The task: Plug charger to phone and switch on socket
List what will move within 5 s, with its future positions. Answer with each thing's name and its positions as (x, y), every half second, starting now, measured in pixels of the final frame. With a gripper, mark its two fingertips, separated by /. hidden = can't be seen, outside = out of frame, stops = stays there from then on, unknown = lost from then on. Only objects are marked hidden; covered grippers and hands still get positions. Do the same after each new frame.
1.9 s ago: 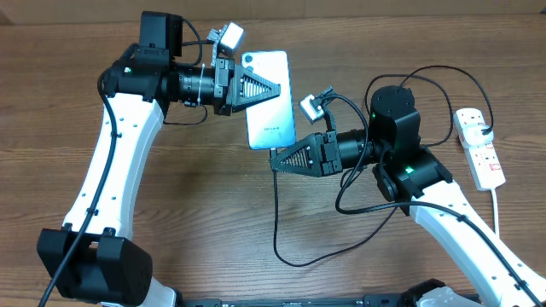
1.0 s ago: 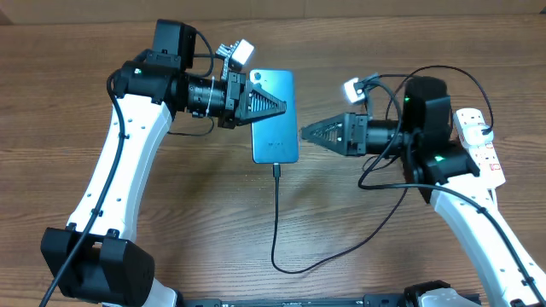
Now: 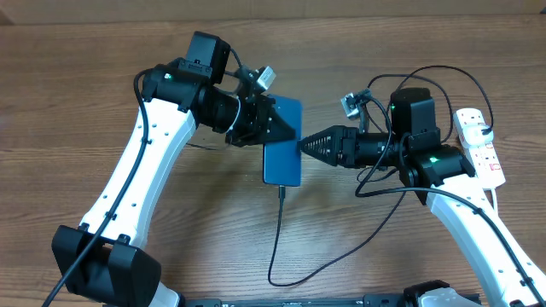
blue smartphone: (282, 141) (254, 153) (263, 157) hidden hidden hidden hidden hidden (268, 137) (289, 117) (287, 120)
robot's left gripper: (288, 136)/(289, 136) (255, 145)/(255, 145) (268, 158)/(268, 157) (271, 159)/(271, 159) (273, 152)/(274, 151) (268, 147)/(284, 136) (261, 148)/(287, 129) (246, 134)/(271, 111) (207, 119)/(230, 90) (152, 127)/(180, 92) (150, 127)/(179, 93)
robot's right gripper: (301, 147)/(314, 149) (306, 143)/(331, 139) (274, 183)/(298, 168) (274, 181)/(283, 176) (279, 173)/(283, 171) (280, 167)/(282, 166) (278, 167)/(278, 167) (276, 170)/(276, 170) (283, 160)/(283, 160) (306, 130)/(306, 130) (292, 132)/(292, 132)

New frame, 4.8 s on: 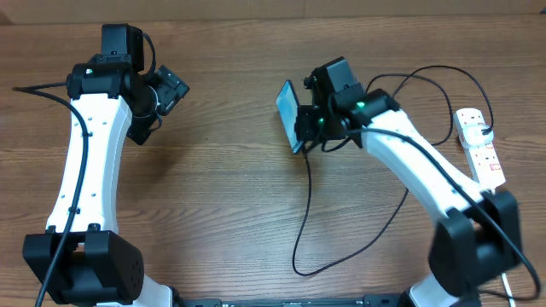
blue smartphone: (290, 117) (283, 125) (277, 132) (274, 138) (269, 146) stops
robot's right gripper: (298, 129)/(298, 129) (291, 135)/(291, 135) (286, 143)/(286, 143) (279, 153)/(280, 153) (274, 162)/(280, 162) (273, 162)/(285, 162) (274, 162)/(289, 162) (274, 161)/(293, 161) (273, 161)/(294, 161) (270, 164)/(294, 163) (270, 164)/(305, 165)

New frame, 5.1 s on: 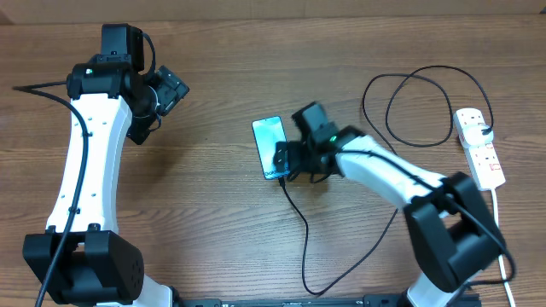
robot's right gripper: (277, 161)/(313, 162) (391, 87)/(432, 106) (519, 105)/outside (527, 127)/outside (519, 138)/outside (507, 146)/(543, 173) (498, 151)/(534, 176) (497, 141)/(531, 166) (493, 143)/(527, 168) stops

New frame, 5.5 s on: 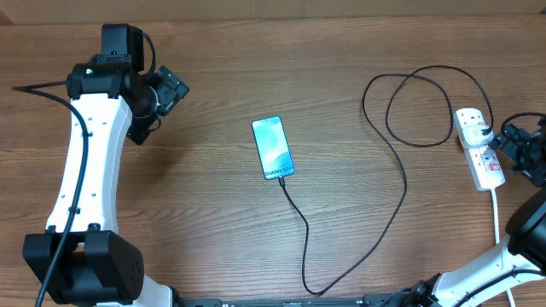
robot's right gripper: (491, 147)/(523, 172) (489, 146)/(520, 172) (488, 147)/(519, 173) (486, 149)/(516, 175) (485, 151)/(512, 177) (506, 143)/(528, 168) (478, 136)/(503, 156) (474, 135)/(507, 160) stops

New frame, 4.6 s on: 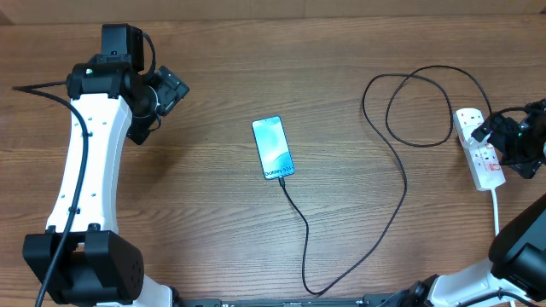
robot's left gripper: (149, 127)/(178, 93) (149, 127)/(178, 93) (136, 120)/(167, 81) (98, 157)/(133, 120) (108, 228)/(141, 203) (134, 249)/(164, 226) (102, 195)/(146, 193) (99, 176)/(152, 185) (116, 177)/(158, 167) (131, 183)/(177, 177) (135, 182)/(182, 178)

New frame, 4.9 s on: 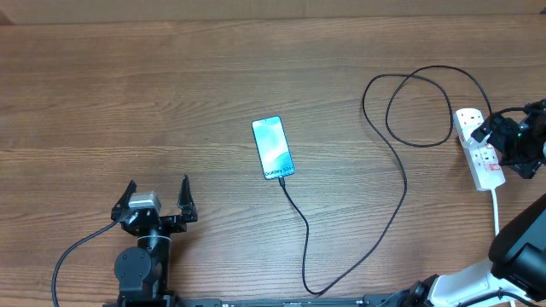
robot's right gripper: (474, 135)/(506, 161) (474, 135)/(506, 161) (474, 135)/(506, 161) (474, 135)/(507, 160) (508, 111)/outside (453, 94)/(499, 109) (396, 98)/(442, 101) (371, 145)/(409, 143) (365, 171)/(402, 168) (366, 185)/(401, 184) (368, 186)/(404, 185)

